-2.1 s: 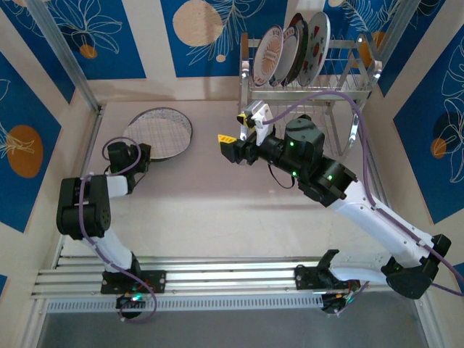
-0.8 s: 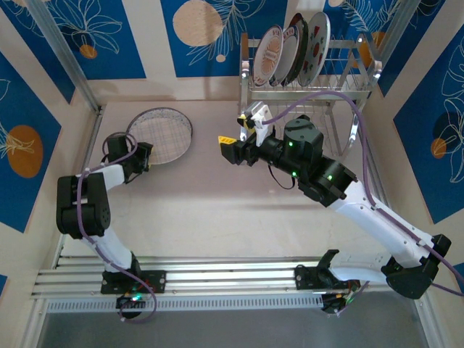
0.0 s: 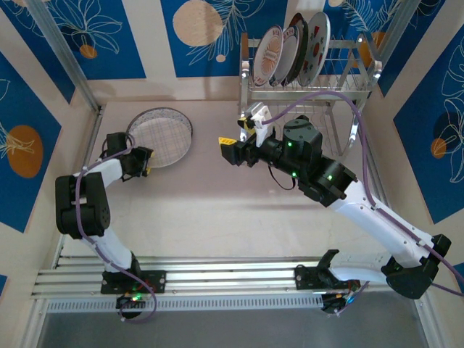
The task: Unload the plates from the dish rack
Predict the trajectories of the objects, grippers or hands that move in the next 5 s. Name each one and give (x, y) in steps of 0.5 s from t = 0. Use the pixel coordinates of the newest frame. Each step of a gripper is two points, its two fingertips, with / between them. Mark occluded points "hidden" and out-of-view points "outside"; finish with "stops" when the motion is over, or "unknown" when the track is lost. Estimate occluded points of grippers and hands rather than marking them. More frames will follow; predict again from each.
robot's left gripper: (149, 166)/(152, 155) (148, 170)/(151, 154) (158, 170)/(160, 152) (160, 162)/(161, 144) (159, 155)/(160, 138) (156, 151)/(158, 132) (183, 112)/(192, 95) (191, 100)/(206, 98) (182, 87)/(198, 89) (177, 77)/(194, 81) (178, 77)/(195, 81)
robot's right gripper: (220, 139)/(239, 123) (221, 139)/(239, 123) (221, 139)/(239, 123) (221, 139)/(239, 123) (221, 139)/(240, 123) (230, 130)/(250, 116) (319, 65)/(341, 69) (322, 51)/(342, 55) (319, 45)/(337, 49) (315, 47)/(331, 50) (314, 47)/(327, 49)

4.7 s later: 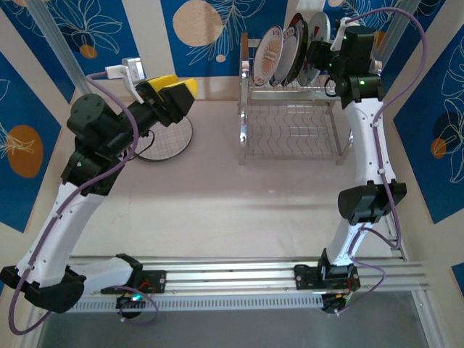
white watermelon-pattern plate: (313, 49) (313, 49) (313, 49) (313, 49) (313, 47) (313, 40) (313, 33) (337, 31) (360, 28) (351, 57) (333, 93)
robot's left gripper: (178, 77)/(195, 81) (178, 77)/(195, 81) (177, 77)/(194, 81) (172, 76)/(189, 79) (172, 77)/(189, 81) (172, 78)/(189, 81) (172, 78)/(190, 81) (177, 77)/(193, 80) (190, 78)/(203, 79) (219, 94)/(229, 89) (245, 122)/(254, 114)
robot's right gripper: (315, 47)/(329, 50) (314, 48)/(325, 50) (314, 49)/(321, 50) (318, 49)/(324, 50) (318, 47)/(323, 48) (319, 43)/(324, 43) (322, 33)/(327, 33) (333, 28)/(338, 28) (368, 26)/(374, 27) (377, 54)/(383, 56) (354, 98)/(358, 100)

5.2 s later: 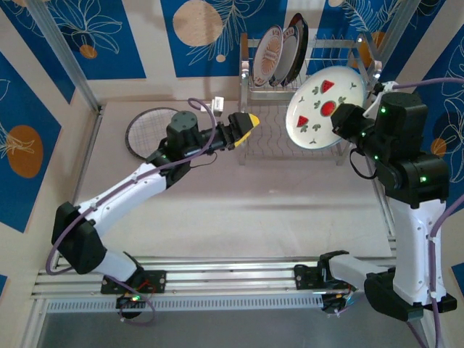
white watermelon-pattern plate: (326, 107) (302, 130) (291, 134) (287, 139) (282, 142) (269, 150) (236, 163) (208, 176) (202, 189) stops
robot's left gripper: (251, 131)/(258, 122) (264, 146)/(270, 134) (266, 147)/(270, 138) (267, 145)/(268, 142) (264, 146)/(264, 145) (249, 155)/(249, 153) (213, 162)/(213, 160) (192, 186)/(192, 184) (189, 195)/(189, 193) stops
robot's right gripper: (339, 109)/(343, 112) (316, 131)/(319, 133) (304, 134)/(306, 137) (299, 139)/(301, 141) (295, 138)/(300, 145) (289, 139)/(300, 149) (263, 149)/(279, 149) (243, 170)/(257, 156) stops

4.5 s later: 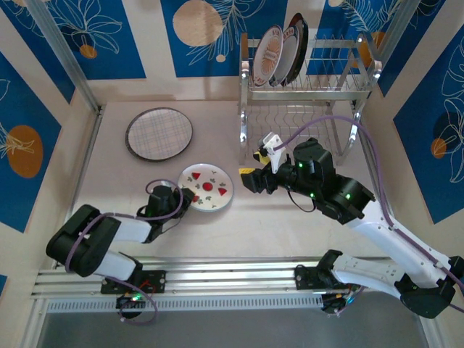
robot's left gripper: (192, 194)/(193, 192) (190, 195)/(192, 193) (187, 201)/(192, 193) (185, 203)/(194, 193) (183, 207)/(194, 195) (181, 207)/(196, 194) (175, 199)/(194, 183) (178, 156)/(197, 143) (179, 132)/(196, 122) stops
robot's right gripper: (241, 170)/(254, 156) (243, 170)/(257, 157) (241, 170)/(256, 157) (242, 168)/(257, 156) (243, 167)/(258, 155) (245, 164)/(261, 153) (273, 103)/(294, 98) (294, 45)/(317, 46) (291, 31)/(311, 34) (299, 30)/(313, 34) (302, 30)/(310, 33)

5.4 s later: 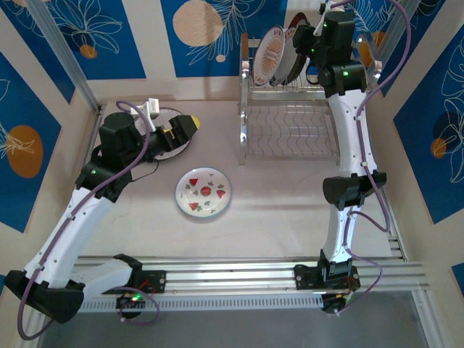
robot's left gripper: (181, 131)/(197, 121) (182, 131)/(197, 121) (182, 130)/(197, 120) (182, 132)/(196, 123) (183, 131)/(196, 122) (181, 135)/(193, 127) (181, 137)/(193, 129) stops
robot's right gripper: (300, 30)/(308, 33) (302, 30)/(309, 32) (303, 30)/(311, 33) (309, 21)/(319, 26) (307, 27)/(319, 33) (303, 37)/(314, 43) (303, 41)/(312, 45) (301, 42)/(312, 47) (301, 42)/(309, 45) (301, 42)/(307, 44) (298, 38)/(304, 38)

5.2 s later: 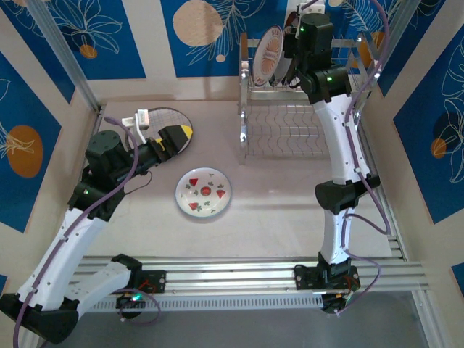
robot's left gripper: (179, 138)/(190, 129) (178, 138)/(189, 129) (180, 139)/(190, 131) (182, 154)/(193, 149) stops
robot's right gripper: (298, 30)/(303, 30) (300, 10)/(300, 10) (308, 31)/(324, 34) (302, 43)/(319, 50) (299, 46)/(313, 55) (294, 47)/(307, 54) (292, 39)/(306, 45) (291, 35)/(304, 41) (291, 33)/(304, 39) (293, 31)/(305, 37) (294, 29)/(305, 35)

